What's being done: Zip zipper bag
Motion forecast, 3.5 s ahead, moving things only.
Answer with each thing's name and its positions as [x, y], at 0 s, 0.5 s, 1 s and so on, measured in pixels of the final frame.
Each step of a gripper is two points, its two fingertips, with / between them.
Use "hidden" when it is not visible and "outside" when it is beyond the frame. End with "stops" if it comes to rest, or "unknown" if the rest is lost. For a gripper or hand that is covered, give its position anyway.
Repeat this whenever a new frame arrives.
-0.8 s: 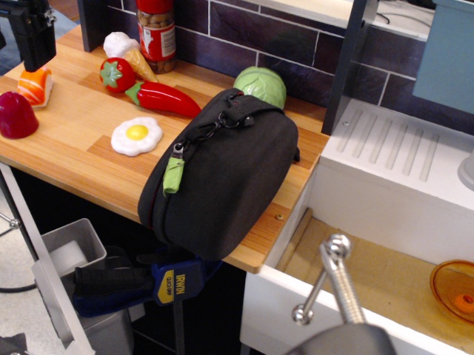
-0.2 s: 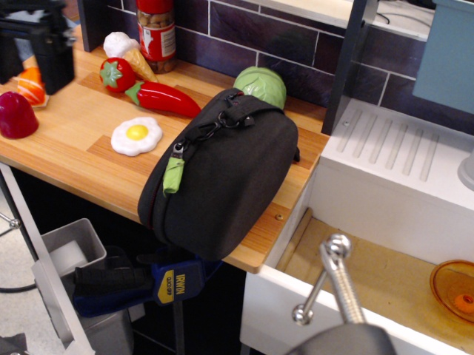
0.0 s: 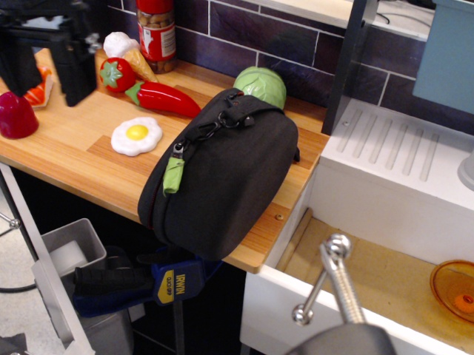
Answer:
black robot gripper: [21, 95]/[74, 105] [84, 153]/[145, 164] [124, 183]/[187, 195] [145, 194]/[190, 204] [148, 198]/[169, 203] [118, 233]/[134, 239] [106, 269]/[121, 274] [118, 280]/[133, 284]

